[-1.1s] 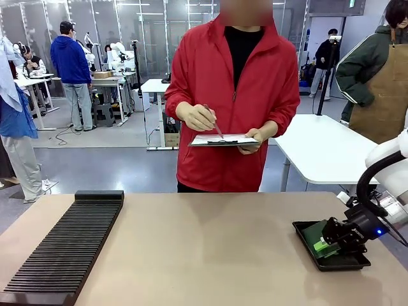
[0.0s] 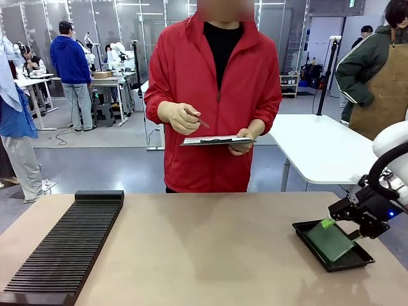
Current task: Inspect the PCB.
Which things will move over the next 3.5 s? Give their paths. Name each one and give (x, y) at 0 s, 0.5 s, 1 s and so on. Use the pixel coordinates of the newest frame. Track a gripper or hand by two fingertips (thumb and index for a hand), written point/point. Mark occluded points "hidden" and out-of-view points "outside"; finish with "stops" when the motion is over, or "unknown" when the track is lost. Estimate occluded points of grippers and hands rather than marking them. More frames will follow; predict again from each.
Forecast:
human hand on the left: (200, 114)/(198, 122) (209, 122)/(206, 129) (194, 128)/(191, 135) (178, 132)/(175, 139) (184, 129)/(182, 136) (195, 127)/(198, 131) (197, 127)/(205, 130) (191, 131)/(199, 133)
human hand on the right: (238, 135)/(229, 145) (235, 134)/(227, 144) (218, 136)/(213, 149) (206, 138)/(203, 152) (212, 135)/(207, 147) (223, 131)/(214, 140) (226, 130)/(216, 138) (218, 133)/(212, 143)
robot's right gripper: (347, 240)/(324, 226) (348, 233)/(324, 220) (349, 234)/(324, 220) (349, 234)/(324, 220) (351, 232)/(327, 218) (405, 224)/(389, 195) outside outside

